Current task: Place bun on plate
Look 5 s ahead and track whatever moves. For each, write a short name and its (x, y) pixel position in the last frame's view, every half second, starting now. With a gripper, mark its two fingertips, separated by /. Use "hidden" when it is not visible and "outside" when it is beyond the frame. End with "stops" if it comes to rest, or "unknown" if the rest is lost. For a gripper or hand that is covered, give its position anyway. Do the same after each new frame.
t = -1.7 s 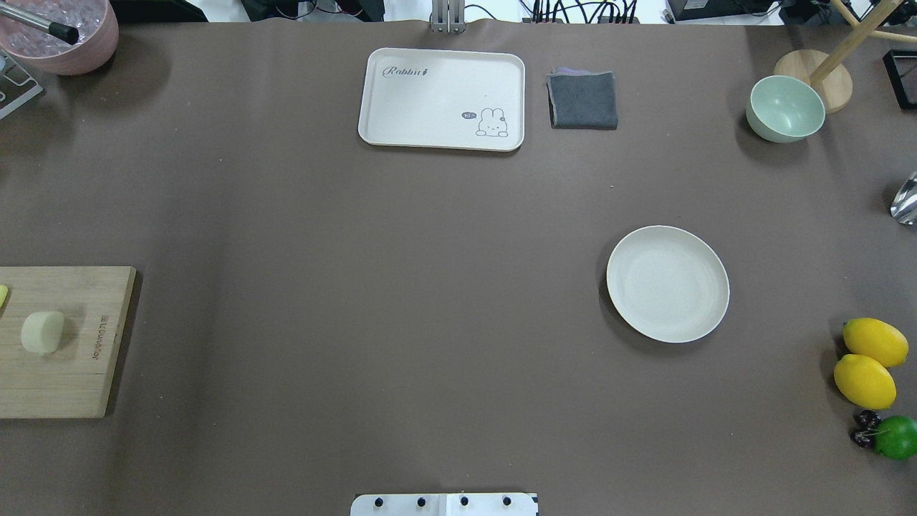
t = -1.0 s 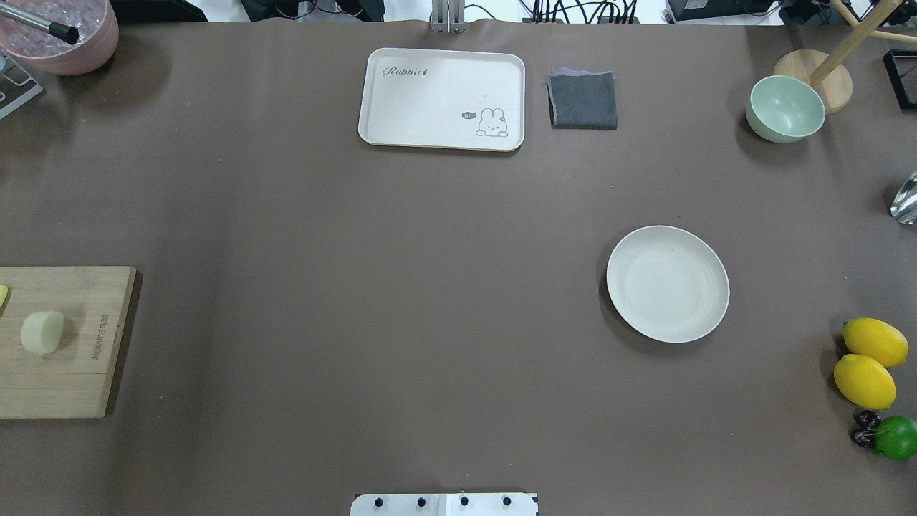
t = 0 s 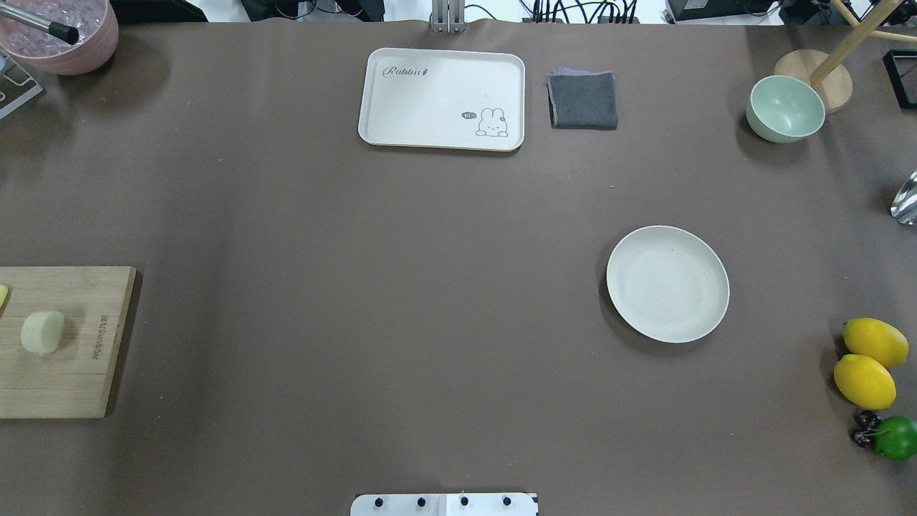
round white plate: (668, 284) (668, 284) (668, 284) (668, 284) (668, 284) (668, 284) (668, 284) (668, 284) (668, 284) (657, 290) (629, 289)
robot's right gripper: outside outside outside outside outside outside (831, 241)/(884, 251) (723, 265)/(770, 274) (699, 284)/(731, 288) (714, 295)/(723, 296) (696, 287)/(697, 287)

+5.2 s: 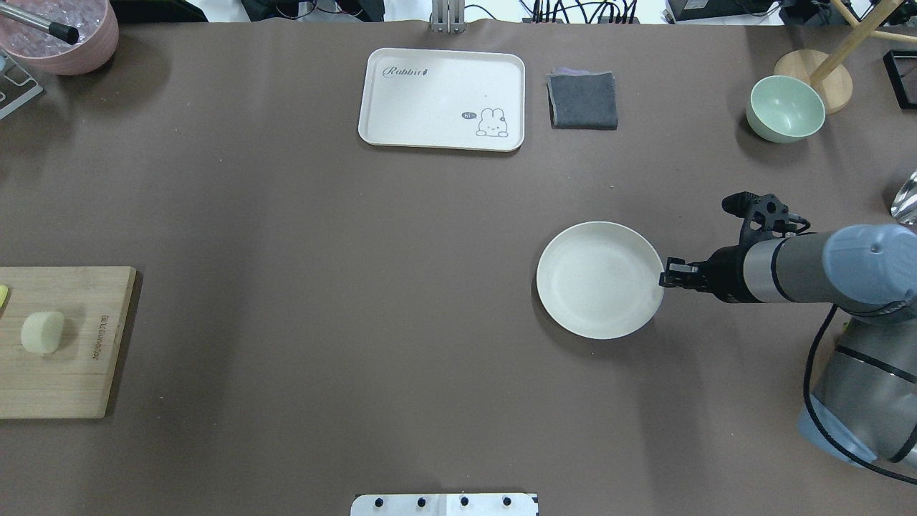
round white plate: (600, 280) (500, 286) (463, 301) (451, 309) (441, 317) stops
pale steamed bun: (43, 333) (43, 333) (43, 333) (43, 333) (43, 333) (44, 332) (62, 320) (167, 276) (283, 281) (415, 311) (453, 309)
robot's left gripper: outside outside/(8, 251) (27, 275)/(74, 279) (21, 300)/(71, 305) (12, 326)/(63, 334) (31, 329)/(57, 333) (69, 318)/(74, 319) (177, 269)/(181, 269) (338, 291)/(341, 290) (419, 313)/(423, 313) (433, 311)/(461, 308)
robot's right gripper: (662, 280)/(664, 280) (561, 288)/(563, 289) (500, 318)/(503, 319) (484, 303)/(518, 316) (556, 220)/(614, 239) (696, 153)/(758, 165) (844, 140)/(908, 142) outside outside outside outside

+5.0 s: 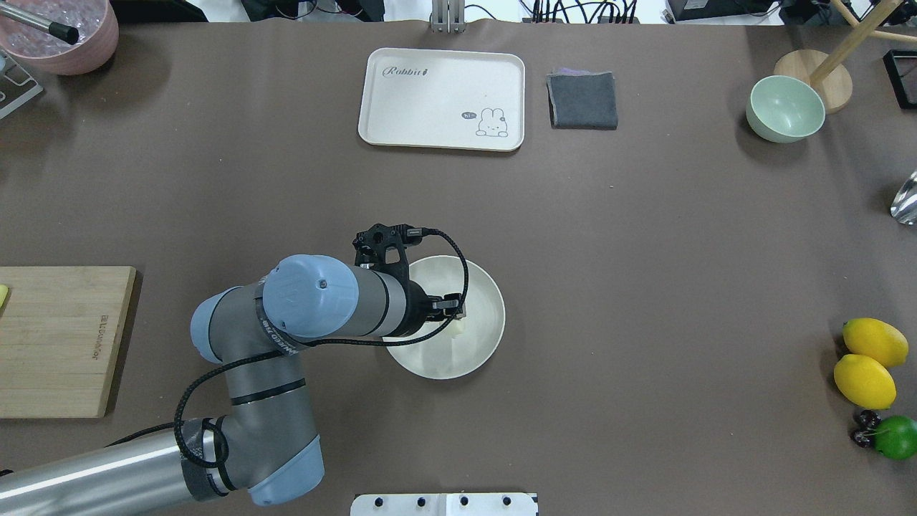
robot's left gripper: (434, 311)/(458, 309) (422, 311)/(472, 305) (414, 303)/(466, 297) (285, 242)/(346, 247) (26, 145)/(91, 168) outside outside outside outside outside outside

